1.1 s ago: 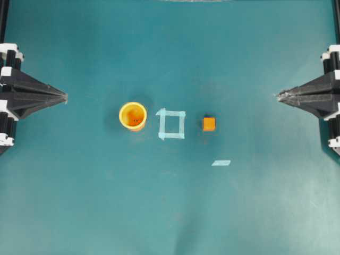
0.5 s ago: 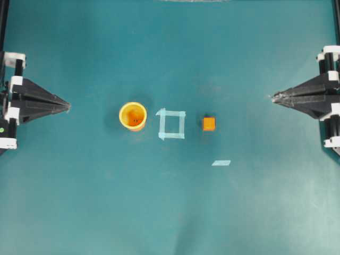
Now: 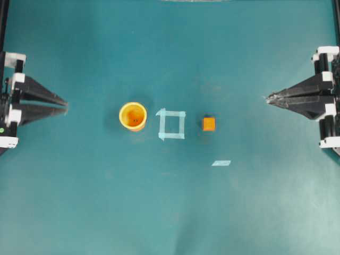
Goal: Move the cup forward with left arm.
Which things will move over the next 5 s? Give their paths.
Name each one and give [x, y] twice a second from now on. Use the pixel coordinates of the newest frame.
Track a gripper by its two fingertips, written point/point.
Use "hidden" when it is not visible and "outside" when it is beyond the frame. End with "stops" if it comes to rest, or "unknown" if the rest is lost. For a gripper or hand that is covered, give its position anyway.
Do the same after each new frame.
orange plastic cup: [133, 116] [133, 116] [133, 116] [133, 116] [133, 116] [134, 118] [135, 124] [136, 130] [131, 150] [127, 187] [122, 220]
robot's left gripper: [71, 101]/[70, 112] [85, 96]/[83, 132] [116, 95]/[115, 129] [119, 98]/[119, 131] [132, 101]/[132, 134] [139, 103]/[139, 136] [142, 105]/[142, 132] [143, 116]/[142, 143] [139, 136]/[134, 164] [137, 173]/[127, 202] [132, 210]/[118, 238]

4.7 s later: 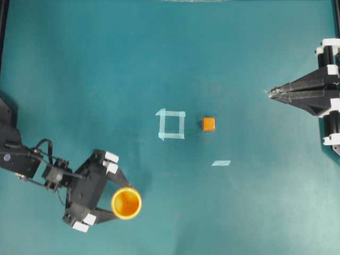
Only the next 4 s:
orange plastic cup: [126, 203] [119, 231] [115, 241] stops
robot's left gripper: [137, 189]/[125, 217] [131, 219]/[115, 247] [127, 231]/outside stops

